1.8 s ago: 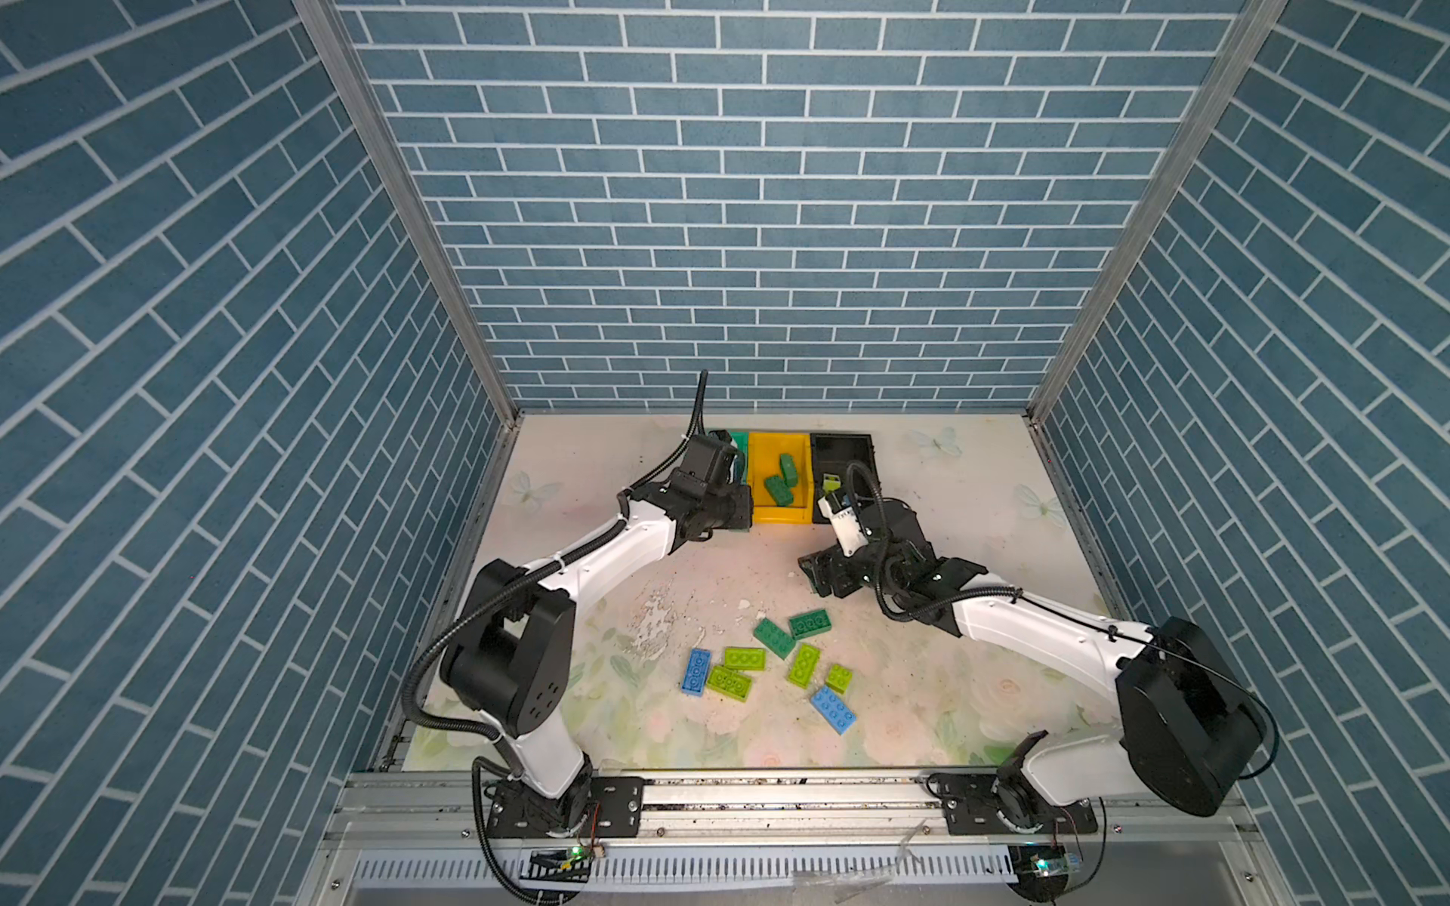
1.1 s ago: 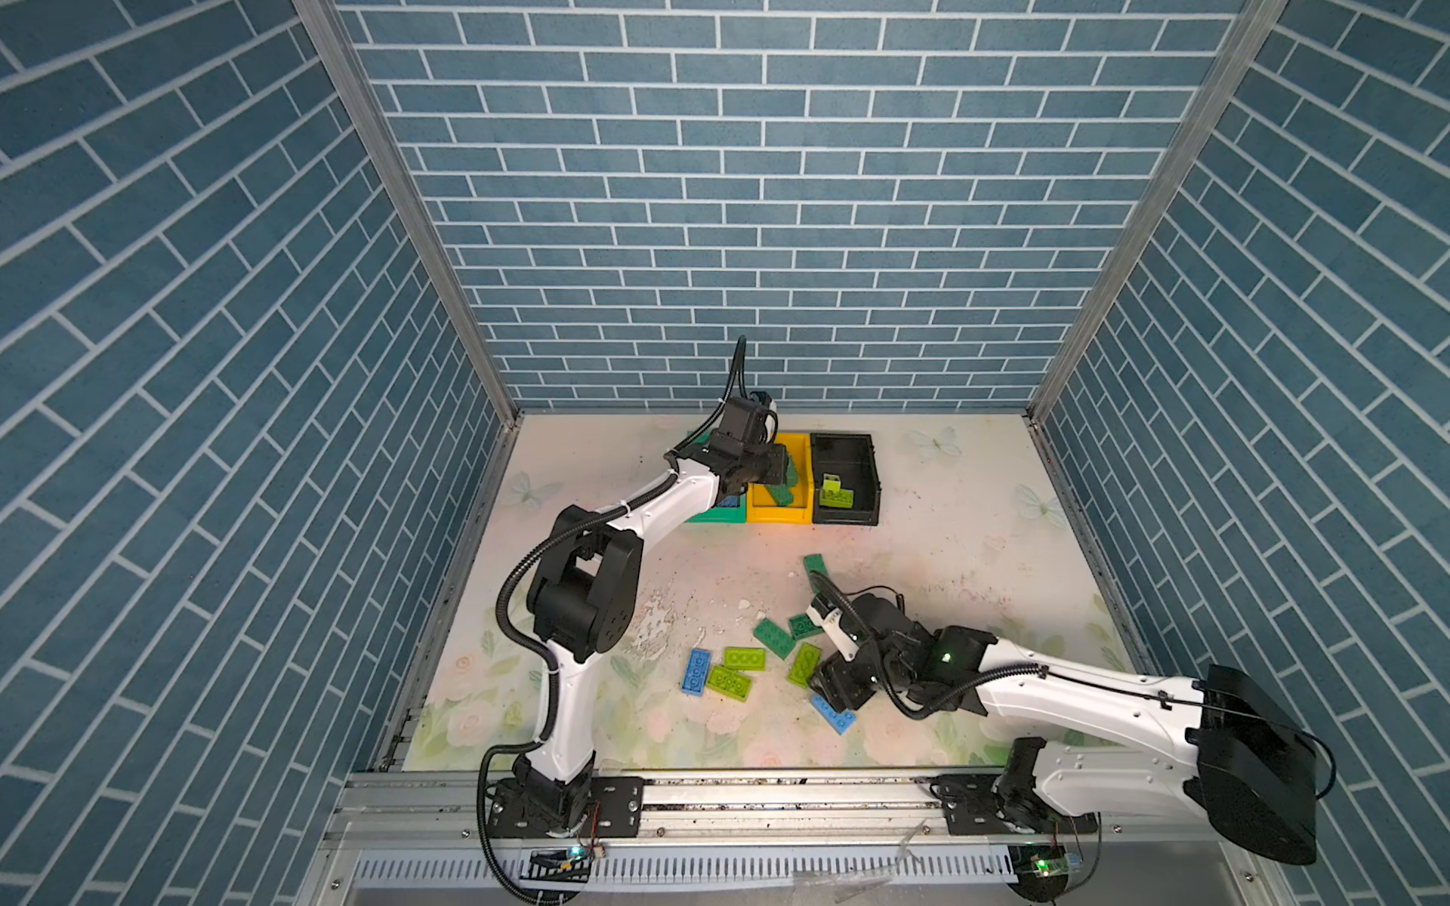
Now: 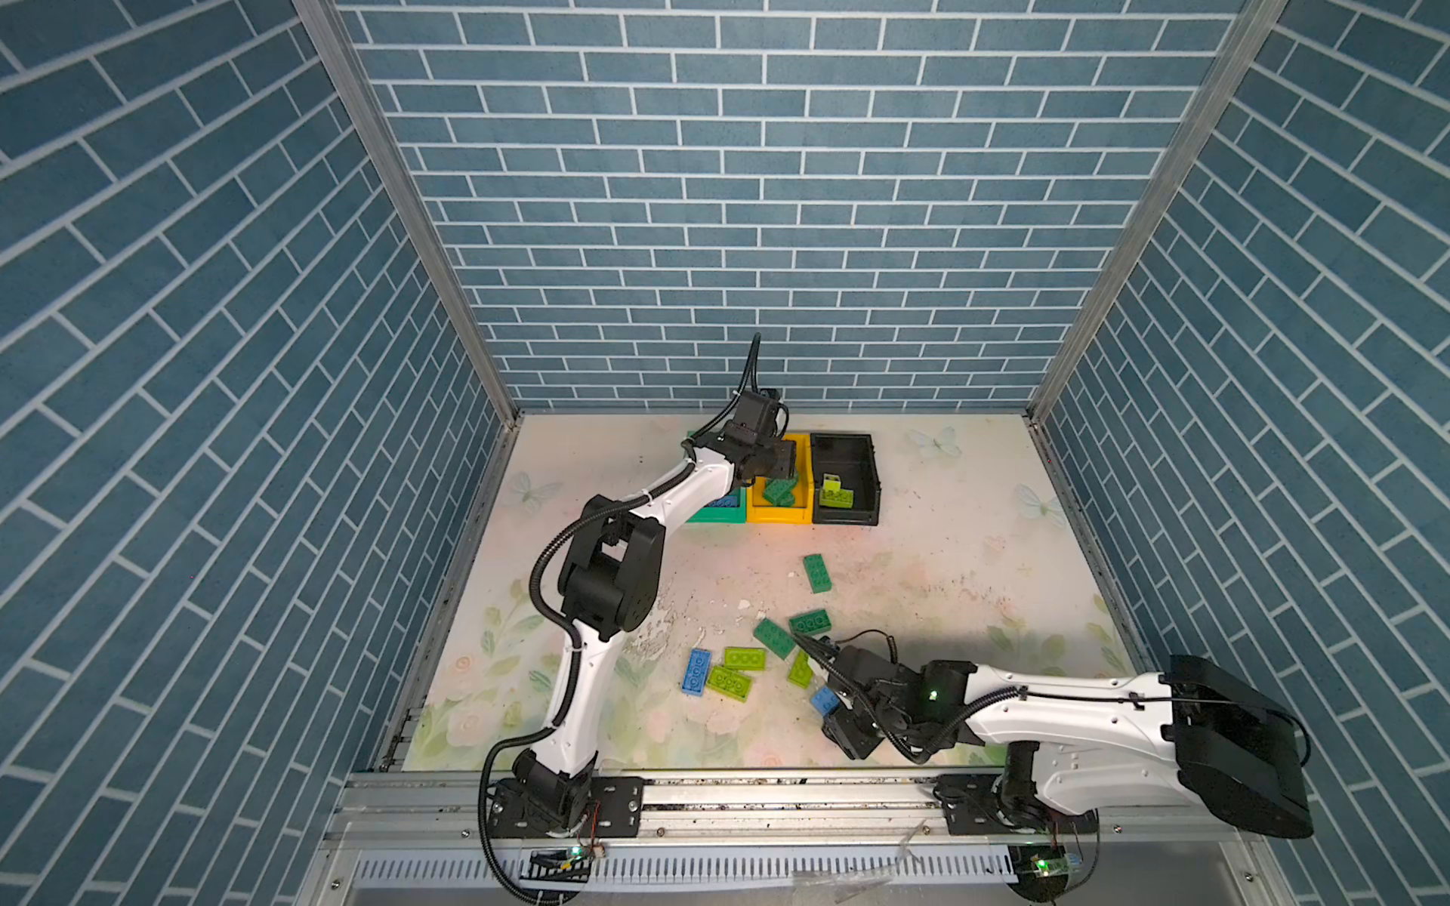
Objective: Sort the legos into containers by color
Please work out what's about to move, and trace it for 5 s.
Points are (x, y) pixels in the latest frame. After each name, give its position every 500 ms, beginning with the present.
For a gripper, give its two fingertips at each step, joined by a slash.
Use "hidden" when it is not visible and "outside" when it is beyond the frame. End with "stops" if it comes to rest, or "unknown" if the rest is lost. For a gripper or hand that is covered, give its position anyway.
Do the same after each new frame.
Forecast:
blue lego brick: (831, 709) (825, 702) (822, 666) (827, 584) (804, 525) (765, 484) (741, 451) (733, 451) (723, 475) (718, 488) (718, 489)
robot's left gripper: (768, 453)/(794, 457) (761, 450)/(789, 455) (745, 466)/(774, 471) (719, 477)/(749, 481) (700, 501)/(732, 504) (671, 538)/(704, 539) (654, 587)/(688, 586) (668, 628)/(702, 627) (686, 650)/(718, 651) (684, 654)/(710, 654) (685, 660)/(704, 660)
robot's right gripper: (825, 733)/(848, 711) (818, 715)/(832, 703) (816, 676)/(832, 667) (817, 591)/(832, 588) (794, 526)/(806, 525) (755, 484)/(762, 486) (732, 452)/(738, 454) (723, 451)/(730, 455) (720, 447)/(734, 453) (723, 452)/(740, 459) (726, 458)/(744, 464)

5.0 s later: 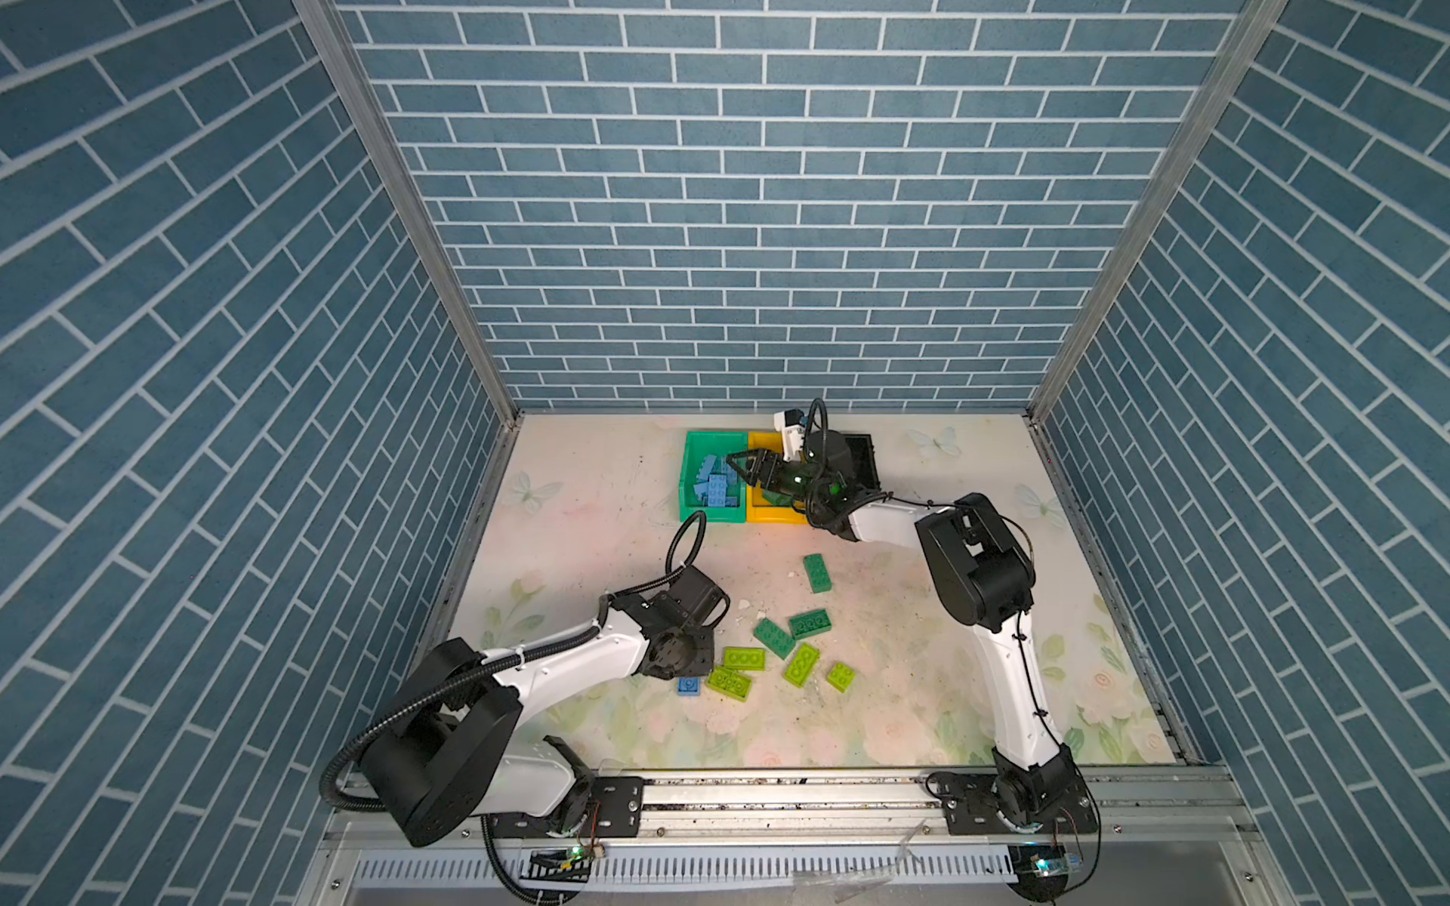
blue lego brick: (691, 673) (698, 652) (721, 578) hidden hidden (716, 462) (718, 469) (718, 469) hidden hidden hidden
robot's left gripper: (685, 660)/(704, 660) (692, 640)/(711, 640) (719, 560)/(737, 562) (700, 484)/(717, 485) (707, 452)/(723, 453) (700, 440)/(715, 440) (691, 437)/(718, 437) (695, 438)/(726, 438) (714, 461)/(746, 462) (708, 471)/(741, 472) (703, 484)/(736, 485)
robot's right gripper: (726, 458)/(744, 464) (734, 461)/(753, 464) (773, 492)/(794, 491) (806, 537)/(830, 532) (822, 588)/(851, 580) (807, 617)/(840, 604) (801, 629)/(839, 615) (799, 626)/(837, 613) stops

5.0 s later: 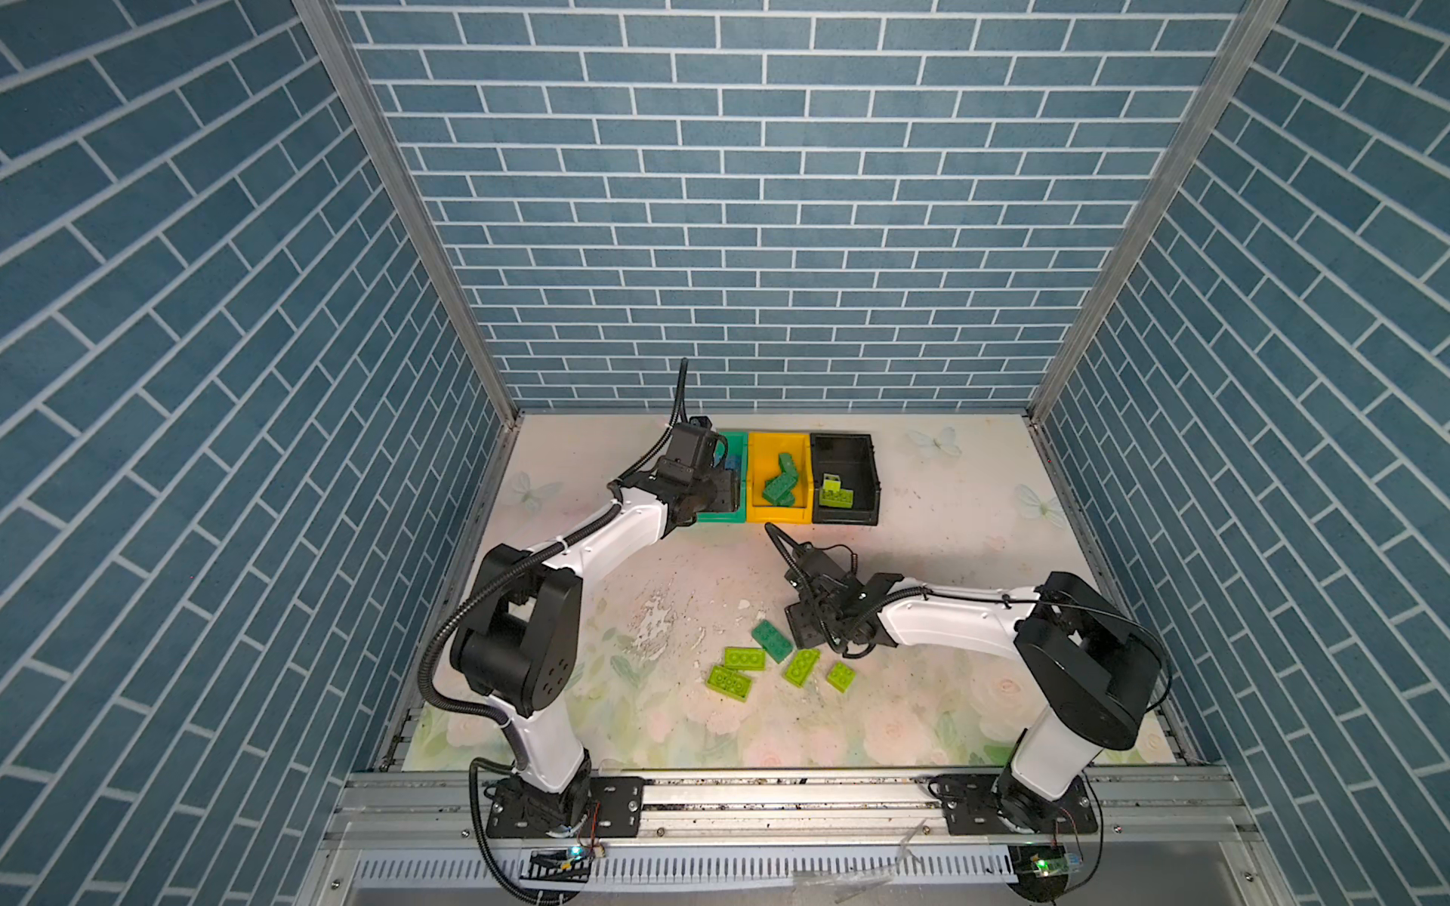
dark green lego brick: hidden (822, 551) (811, 492) (800, 457) (796, 454) (777, 468) stops
robot's left gripper: (703, 486)/(736, 487) (716, 516)/(748, 522) (732, 552)/(764, 565) (741, 597)/(773, 618) (755, 620)/(787, 650) (754, 619)/(785, 650) (754, 612)/(786, 643) (736, 595)/(772, 619) (728, 606)/(772, 621) (733, 617)/(778, 626) (738, 618)/(773, 625)
robot's right gripper: (793, 623)/(826, 611) (804, 545)/(835, 544) (791, 476)/(815, 478) (781, 449)/(801, 454) (780, 446)/(801, 452) (773, 444)/(800, 449) (772, 449)/(799, 454) (776, 455)/(803, 459) (779, 459)/(806, 463) (782, 463)/(809, 467) (803, 467)/(832, 471)

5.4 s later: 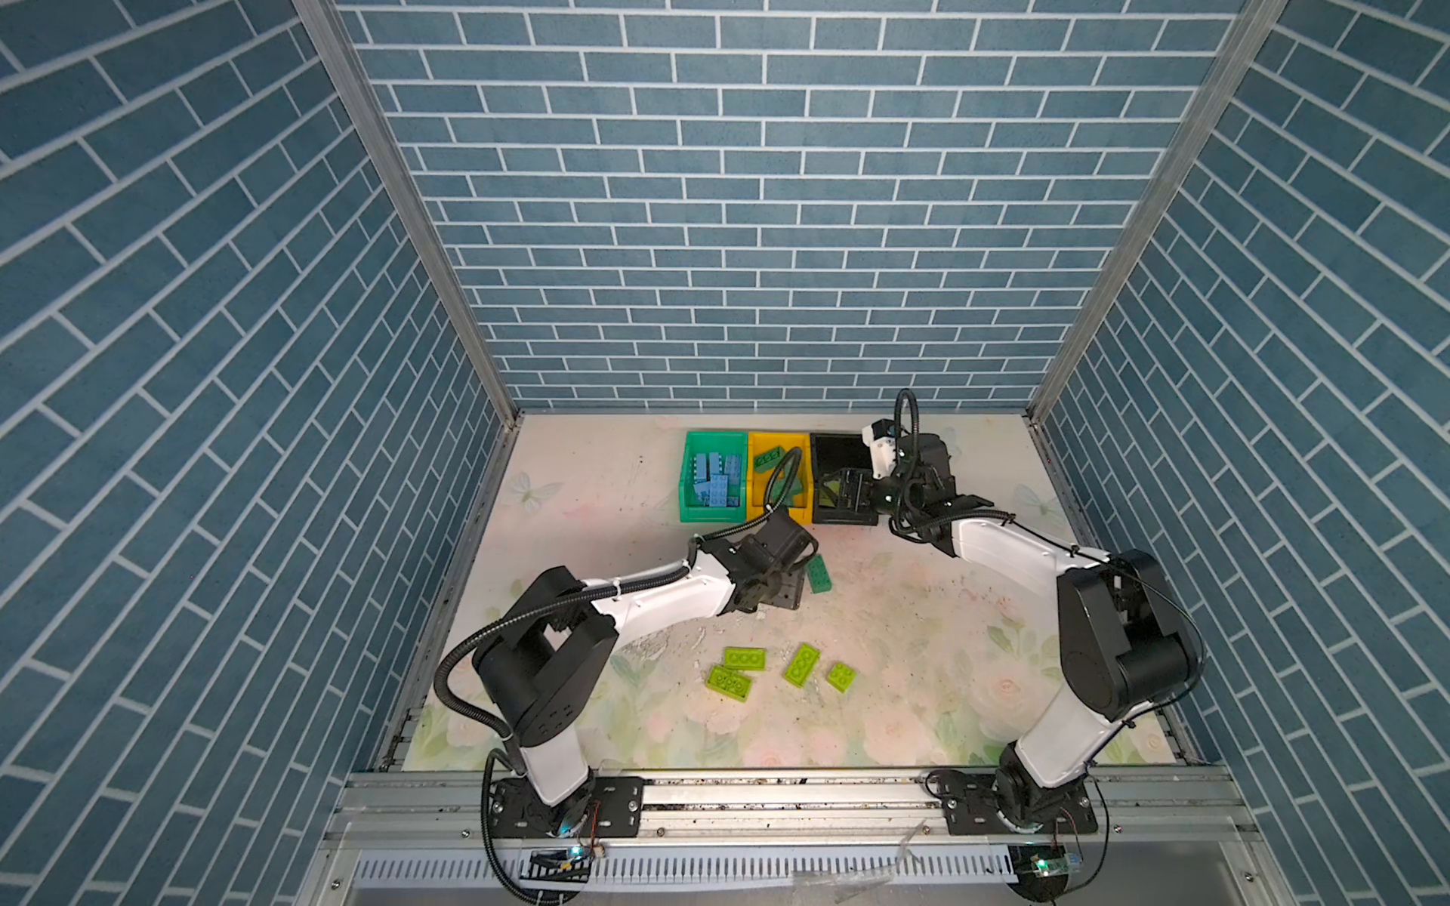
small lime green lego brick: (838, 675) (838, 675) (838, 675) (838, 675) (838, 675) (838, 675) hidden hidden (859, 541) (869, 504) (863, 470)
robot's left gripper: (759, 575)/(794, 584) (767, 494)/(802, 503) (763, 458)/(796, 467) (758, 441)/(789, 449) (757, 443)/(793, 453) (756, 447)/(794, 457) (747, 454)/(786, 465) (742, 463)/(781, 474) (730, 480)/(770, 491) (714, 504)/(755, 514) (708, 523)/(750, 533)
robot's right gripper: (821, 482)/(852, 484) (847, 537)/(880, 536) (829, 618)/(862, 606) (827, 678)/(858, 657) (826, 694)/(856, 671) (827, 690)/(853, 671) (830, 681)/(846, 670) (833, 646)/(849, 638) (841, 568)/(855, 566) (859, 498)/(872, 501) (853, 462)/(863, 470)

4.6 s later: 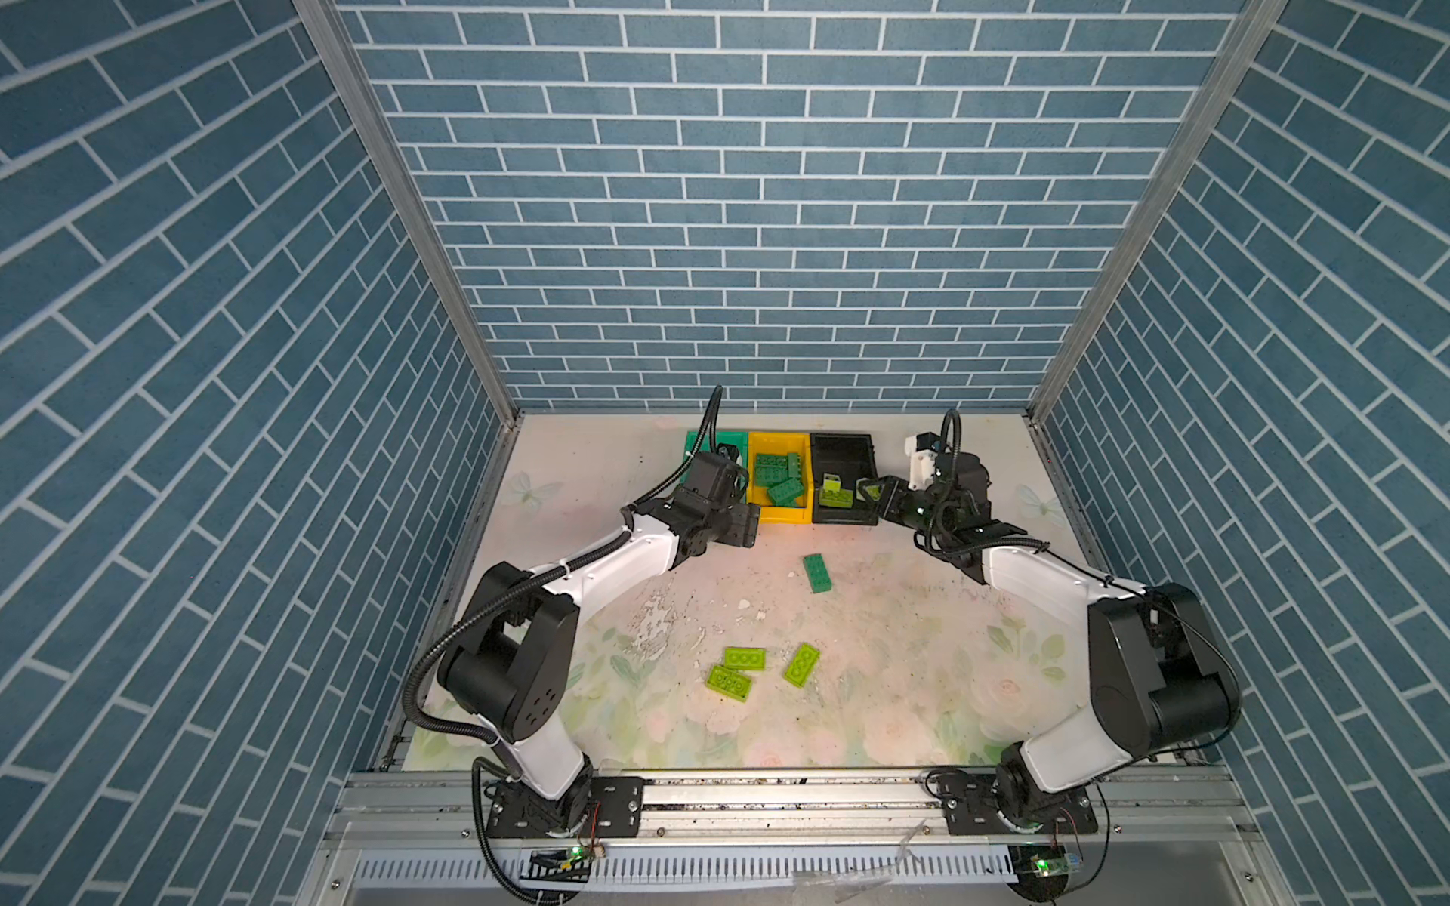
small lime green lego brick: (872, 492) (861, 464) (850, 467) (847, 469) (847, 469) (847, 469) (847, 469) (847, 469) (847, 469) (847, 469) hidden
robot's left gripper: (713, 509)/(754, 519) (707, 528)/(749, 539) (704, 546)/(747, 559) (711, 602)/(755, 618) (713, 647)/(758, 667) (707, 671)/(754, 694) (711, 678)/(752, 698) (722, 656)/(757, 673) (764, 552)/(799, 561) (818, 459)/(851, 470) (836, 436)/(866, 449)
robot's right gripper: (861, 486)/(873, 491) (853, 457)/(862, 466) (853, 449)/(866, 463) (854, 457)/(872, 475) (854, 457)/(874, 474) (855, 461)/(875, 478) (854, 462)/(875, 479) (854, 465)/(875, 480) (853, 502)/(877, 508) (842, 563)/(867, 563) (827, 602)/(853, 596)

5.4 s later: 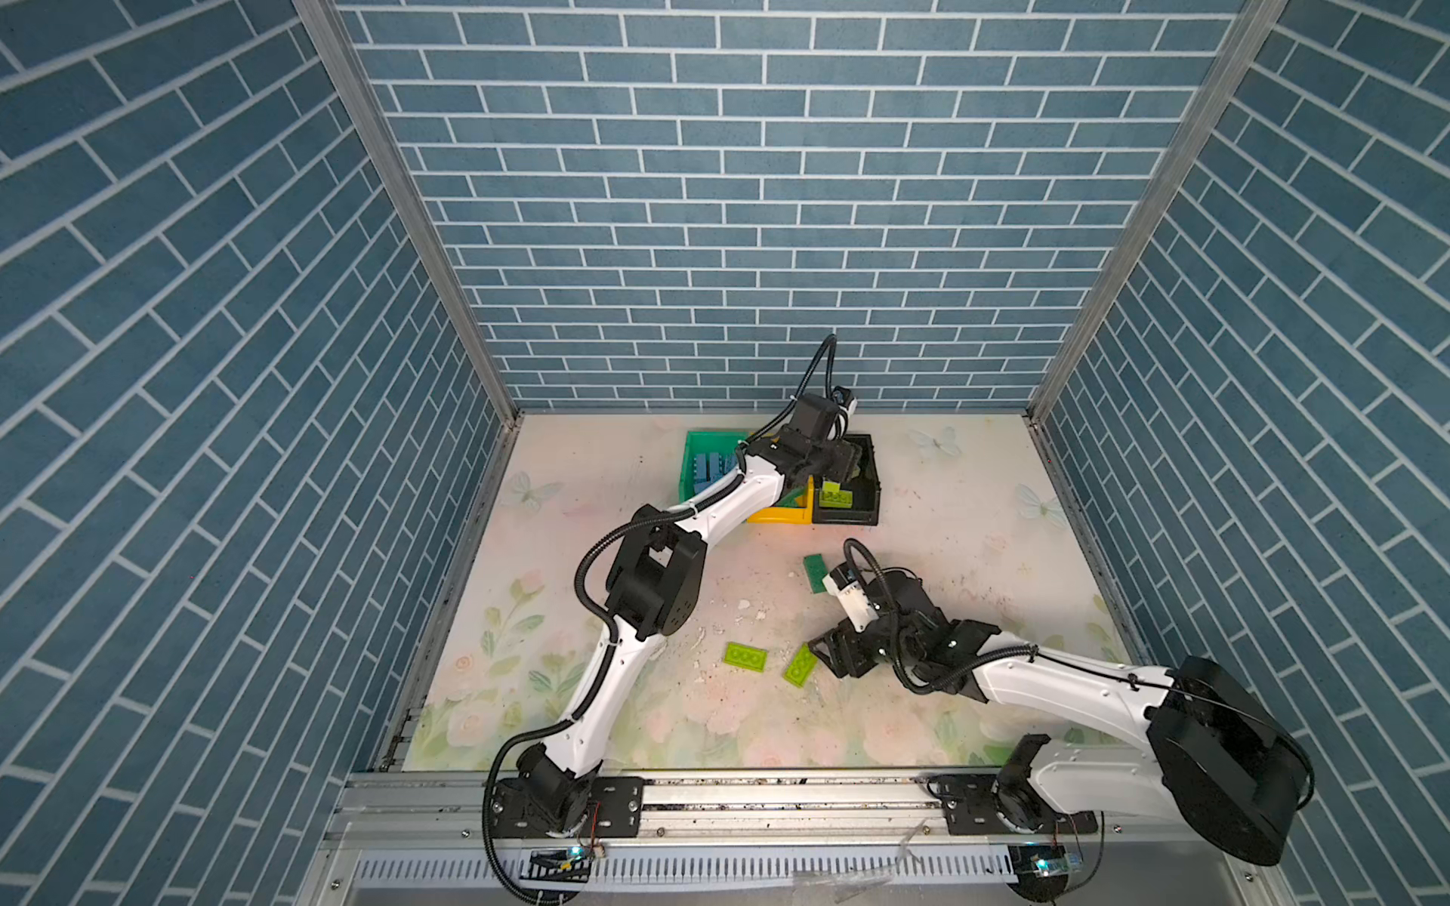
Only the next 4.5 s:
lime green lego brick: (802, 664) (802, 664) (802, 664) hidden hidden hidden (866, 537) (865, 507) (864, 478) (863, 448)
robot's left gripper: (829, 441)/(858, 454) (825, 448)/(856, 463) (821, 449)/(856, 466) (815, 438)/(852, 456) (801, 451)/(839, 469) (779, 467)/(817, 486) (752, 498)/(792, 515) (734, 534)/(774, 552) (728, 590)/(769, 609) (724, 618)/(770, 638)
robot's right gripper: (810, 647)/(839, 629) (801, 674)/(831, 644) (784, 681)/(813, 646) (778, 683)/(801, 650) (782, 676)/(805, 646) (810, 606)/(839, 591) (850, 532)/(875, 534) (864, 473)/(882, 482) (852, 447)/(869, 456) (849, 438)/(869, 446)

